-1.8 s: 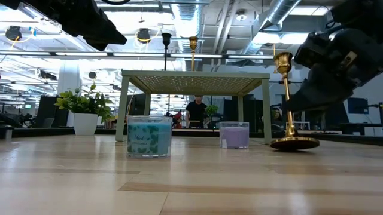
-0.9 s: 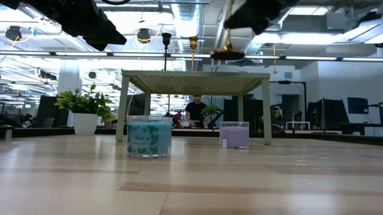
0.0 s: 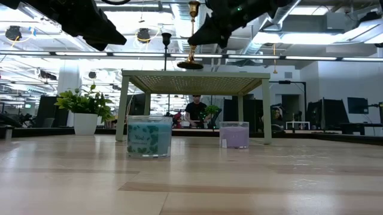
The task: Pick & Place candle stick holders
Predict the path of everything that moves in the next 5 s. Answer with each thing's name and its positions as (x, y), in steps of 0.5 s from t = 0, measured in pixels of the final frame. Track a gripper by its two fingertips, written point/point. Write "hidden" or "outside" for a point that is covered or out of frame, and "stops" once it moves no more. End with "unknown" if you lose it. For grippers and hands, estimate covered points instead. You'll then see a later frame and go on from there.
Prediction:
gold candlestick holder: (192, 35) (195, 41) (195, 42) (189, 48) (191, 49) (192, 49) stops
robot's right gripper: (189, 43)/(189, 43) (192, 48)/(192, 48) (192, 47)/(192, 47) (184, 57)/(184, 57) (185, 58)/(185, 58) (190, 57)/(190, 57) (191, 57)/(192, 60) (214, 42)/(214, 46) (262, 34)/(257, 42) (277, 61)/(270, 68) (268, 101)/(264, 103)

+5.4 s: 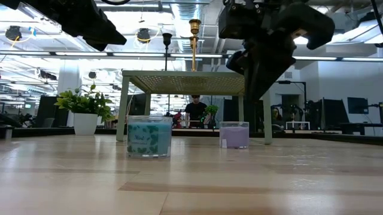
robot's right gripper: (254, 100)/(251, 101) (239, 101)/(239, 102) (248, 89)/(245, 92) (247, 83)/(246, 87) (250, 107)/(255, 110) (262, 110)/(268, 112) (248, 104)/(252, 107) (250, 111)/(258, 115) (236, 111)/(249, 116) (239, 128)/(250, 132) (243, 128)/(244, 129)

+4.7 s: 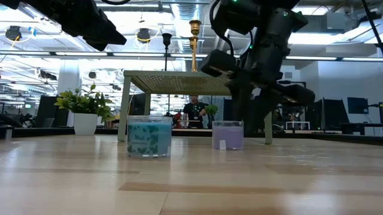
purple candle in glass jar: (228, 135) (230, 133) (222, 79) (237, 42) (232, 56) (226, 72) (225, 75) (225, 76) (225, 76) (225, 76) hidden
robot's right gripper: (238, 127)/(248, 131) (243, 126)/(244, 126) (235, 78)/(236, 78) (244, 44)/(244, 44) (238, 56)/(238, 56) (230, 72)/(230, 72) (229, 75)/(229, 75) (230, 75)/(230, 75) (230, 75)/(231, 76) (229, 63)/(231, 65) (227, 27)/(229, 29)

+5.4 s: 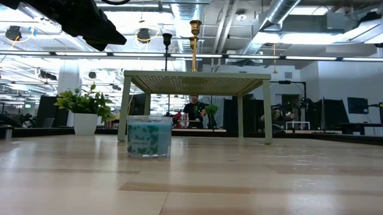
robot's left gripper: (128, 46)/(128, 46) (128, 46)/(128, 46) (128, 46)/(128, 46) (128, 46)/(128, 46) (129, 45)/(129, 45) (129, 44)/(129, 44) (131, 41)/(131, 40) (122, 38)/(121, 38) (135, 81)/(135, 80) (136, 98)/(135, 86) (123, 137)/(110, 136)
robot's right gripper: outside outside outside (259, 25)/(259, 27) (268, 49)/(266, 50) (247, 38)/(246, 42) (243, 32)/(241, 36) (222, 34)/(222, 36) (235, 51)/(234, 53) (242, 60)/(240, 61) (250, 68)/(248, 69)

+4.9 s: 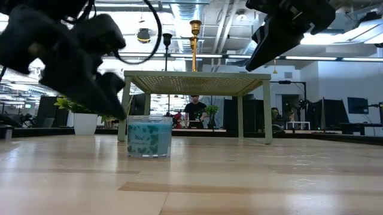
teal mint candle in glass jar: (150, 137) (152, 137) (161, 137) (161, 137) (163, 137) (170, 137) (171, 135) (171, 134) (171, 134) (171, 133) (180, 89)
robot's left gripper: (128, 122)/(117, 118) (137, 158)/(128, 160) (142, 160)/(130, 160) (150, 153)/(135, 148) (164, 152)/(148, 148) (187, 149)/(179, 144) (188, 145)/(182, 140) (188, 144)/(183, 138) (188, 143)/(183, 138) (189, 142)/(184, 136) (199, 93)/(193, 79)
robot's right gripper: (250, 68)/(248, 69) (246, 65)/(245, 66) (244, 63)/(243, 64) (244, 63)/(243, 64) (244, 63)/(243, 64) (244, 63)/(243, 64) (245, 63)/(243, 64) (245, 63)/(243, 64) (248, 66)/(246, 67) (252, 70)/(251, 71) (260, 77)/(260, 77)

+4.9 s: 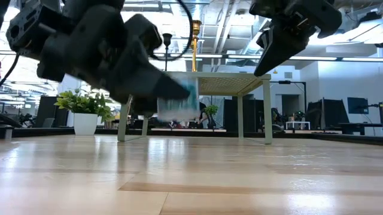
teal mint candle in glass jar: (178, 98) (190, 53) (207, 48) (223, 44) (239, 39) (238, 48) (237, 56) (235, 64) stops
robot's left gripper: (196, 110)/(191, 97) (202, 64)/(203, 52) (215, 45)/(220, 35) (236, 41)/(246, 35) (239, 44)/(253, 40) (234, 49)/(248, 46) (233, 53)/(246, 49) (234, 72)/(247, 70) (234, 68)/(250, 64) (233, 47)/(249, 40) (241, 22)/(257, 16)
robot's right gripper: (257, 75)/(257, 75) (283, 85)/(283, 85) (302, 108)/(302, 108) (306, 116)/(306, 116) (316, 115)/(316, 115) (321, 112)/(321, 112) (318, 111)/(318, 111) stops

